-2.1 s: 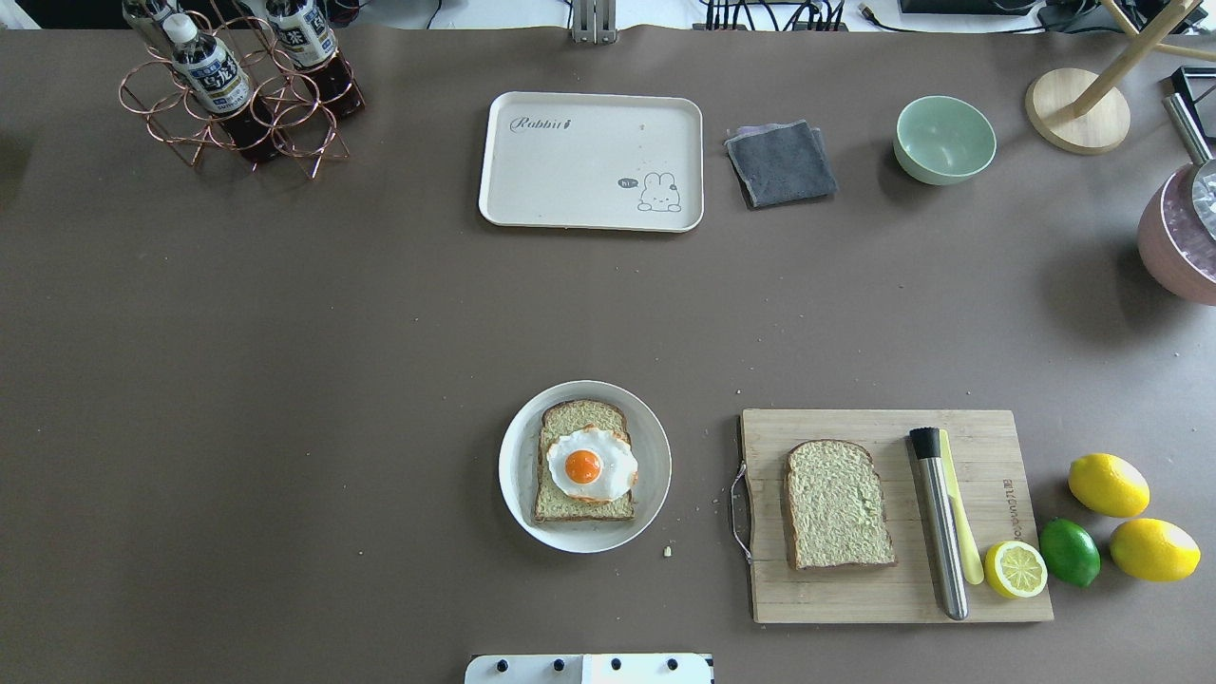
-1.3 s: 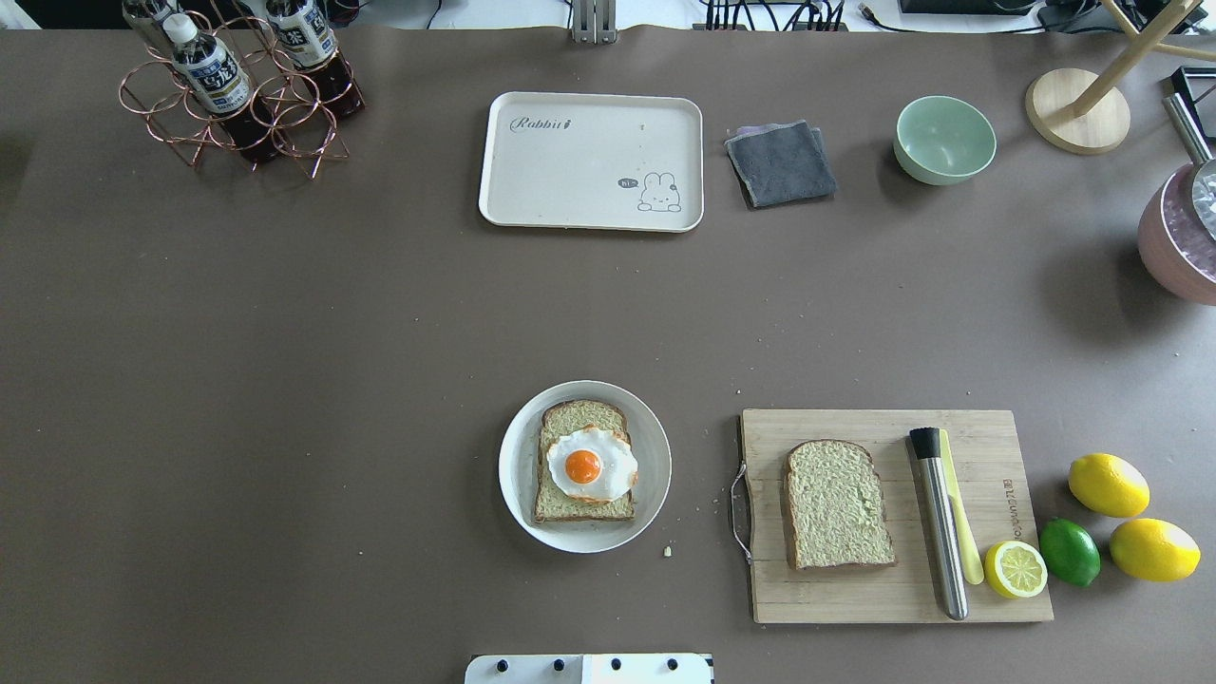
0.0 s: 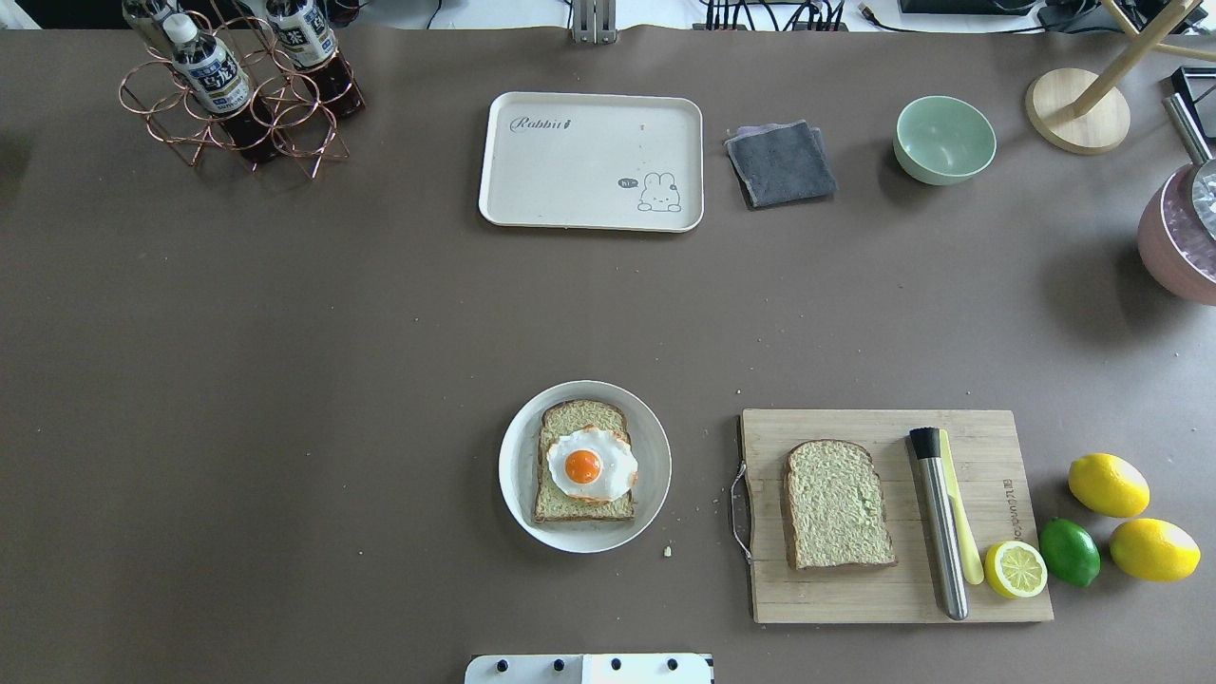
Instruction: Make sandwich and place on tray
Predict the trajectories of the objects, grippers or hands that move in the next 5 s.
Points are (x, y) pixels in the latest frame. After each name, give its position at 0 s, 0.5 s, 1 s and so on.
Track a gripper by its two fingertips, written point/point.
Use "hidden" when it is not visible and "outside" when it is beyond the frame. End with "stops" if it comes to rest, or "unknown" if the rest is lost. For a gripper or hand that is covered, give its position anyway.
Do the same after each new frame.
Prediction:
plain bread slice: (838, 505) (838, 505) (838, 505) (838, 505) (838, 505) (838, 505) (838, 505) (836, 504) (828, 499) (770, 482) (644, 466)
robot's right gripper: outside outside (1133, 321)/(1212, 325) (957, 384)/(1030, 398) (886, 455)/(957, 461) (860, 480)/(927, 483) (841, 487)/(901, 490) (851, 490)/(888, 492) (859, 488)/(865, 488) (811, 471)/(817, 471) (690, 457)/(695, 457)

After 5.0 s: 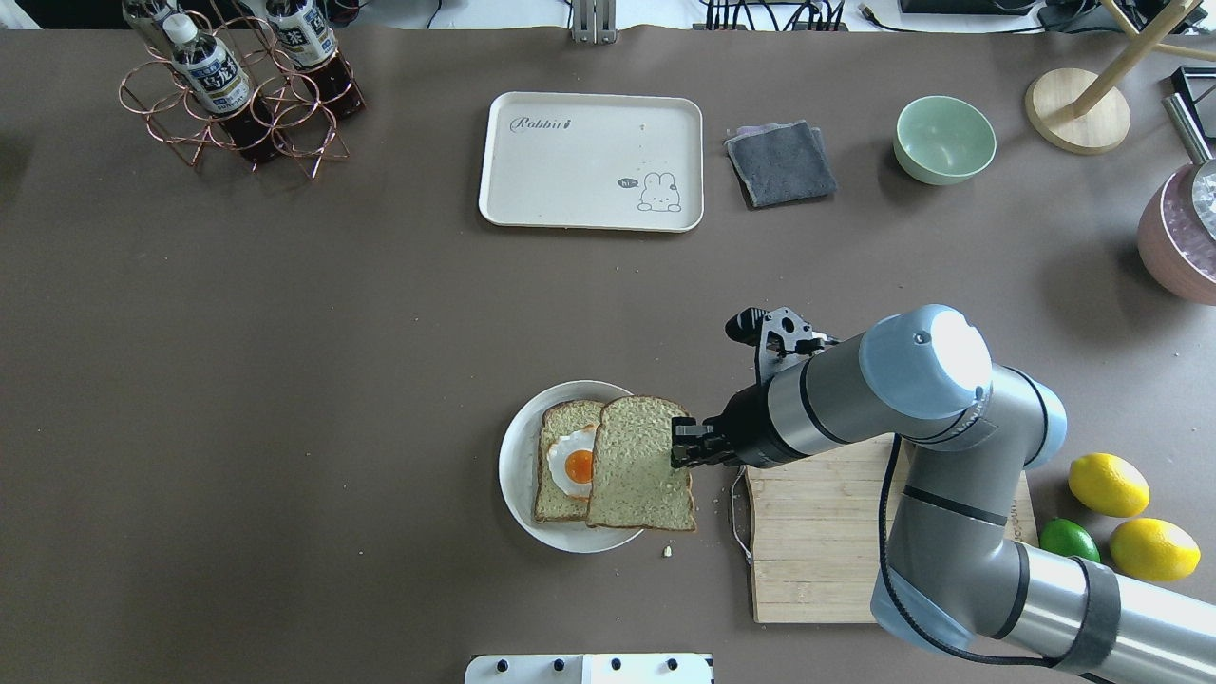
plain bread slice: (642, 466) (597, 465) (588, 462) (587, 462) (589, 462) (589, 462) (589, 462) (589, 462) (589, 462) (590, 464) (599, 469)
robot's left gripper: outside outside outside outside outside (112, 358)/(174, 352) (294, 429)/(360, 419) (424, 465)/(488, 458) (467, 476)/(521, 472) (492, 480)/(522, 477) (512, 486)/(514, 486)
robot's right gripper: (688, 457)/(693, 457) (639, 454)/(643, 455) (629, 451)/(633, 451) (632, 449)/(637, 449) (610, 430)/(665, 434) (658, 378)/(723, 388) (766, 309)/(829, 325) (927, 297)/(988, 307) (1007, 313)/(1068, 320) (1016, 315)/(1077, 322) (1020, 322)/(1081, 329)

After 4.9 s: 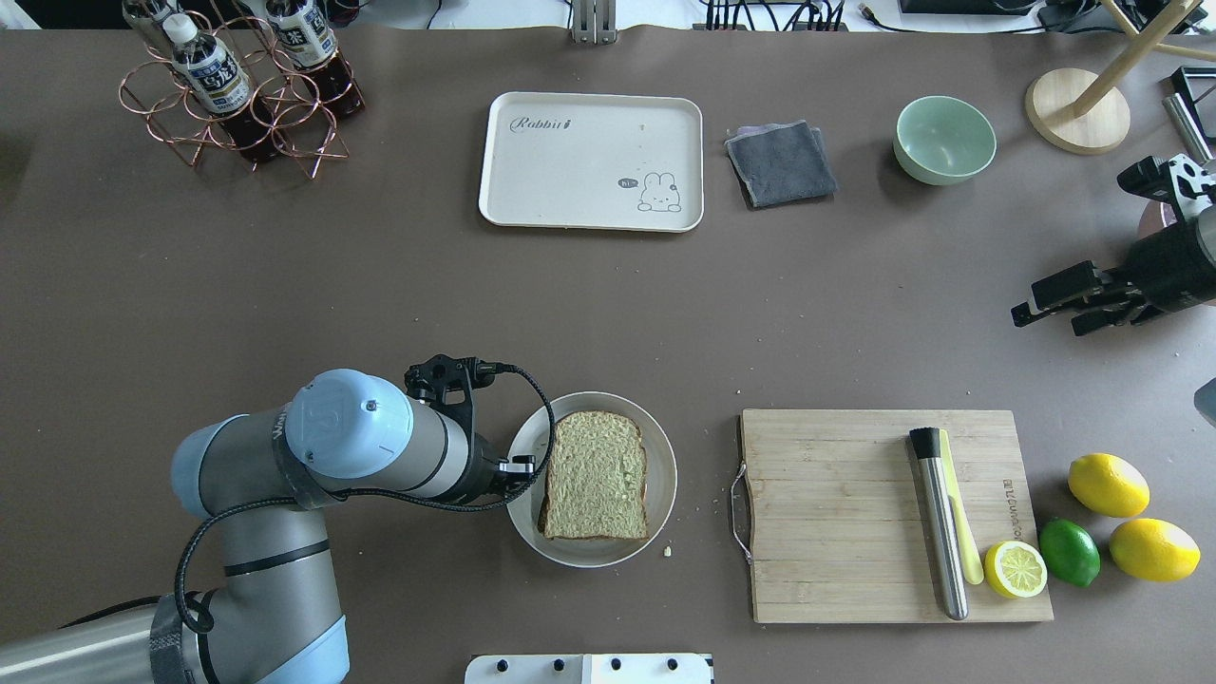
plain bread slice: (595, 475) (611, 454) (619, 350) (615, 238) (611, 168) (602, 154) stops
round white plate: (591, 479) (604, 458) (611, 353) (607, 243) (602, 172) (595, 156) stops
bread slice with fried egg: (591, 477) (605, 456) (613, 353) (609, 244) (605, 175) (597, 162) stops
robot's left gripper: (507, 487)/(516, 486) (521, 472)/(523, 472) (528, 369)/(530, 368) (529, 239)/(531, 239) (528, 176)/(530, 175) (523, 166)/(525, 165) (520, 163)/(522, 163) (507, 165)/(535, 160) (455, 157)/(498, 152) (272, 136)/(337, 145) outside/(10, 162)
robot's right gripper: (1018, 319)/(1079, 326) (1032, 329)/(1093, 336) (1066, 340)/(1128, 346) (1096, 359)/(1160, 364) (1105, 360)/(1170, 365) (1106, 359)/(1172, 365) (1104, 361)/(1169, 366) (1102, 361)/(1168, 366) (1112, 353)/(1178, 357) (1196, 335)/outside outside

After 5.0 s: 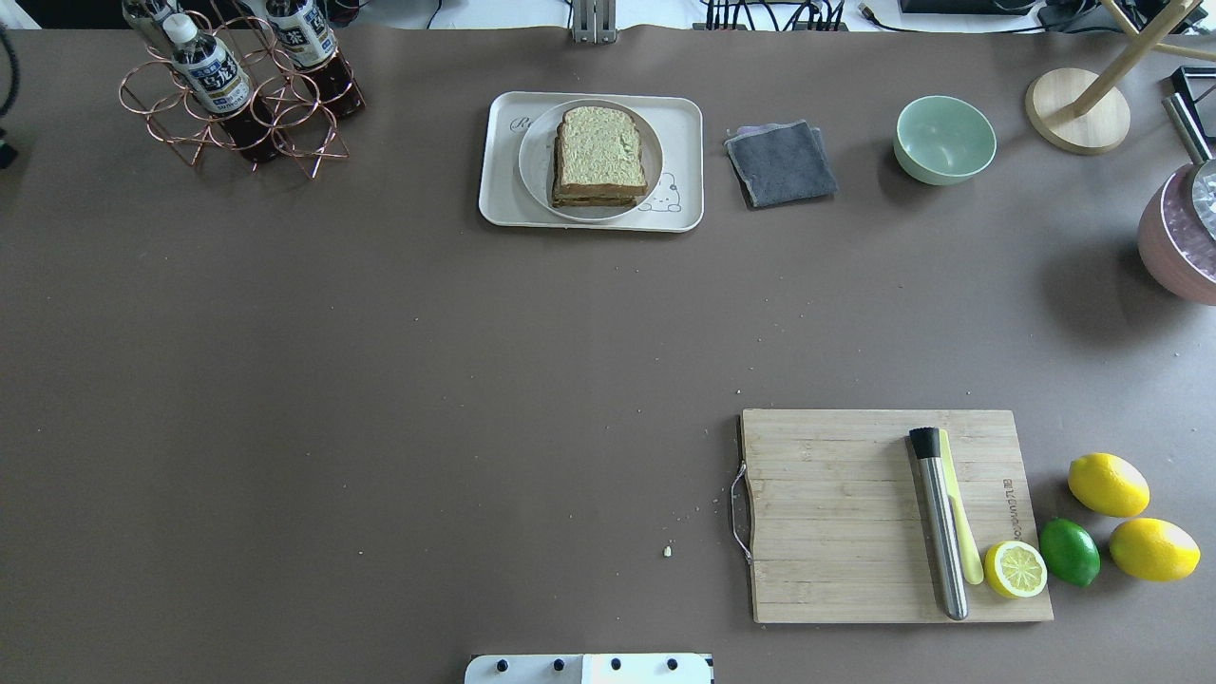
robot's left gripper: outside/(5, 162) outside outside outside outside stops

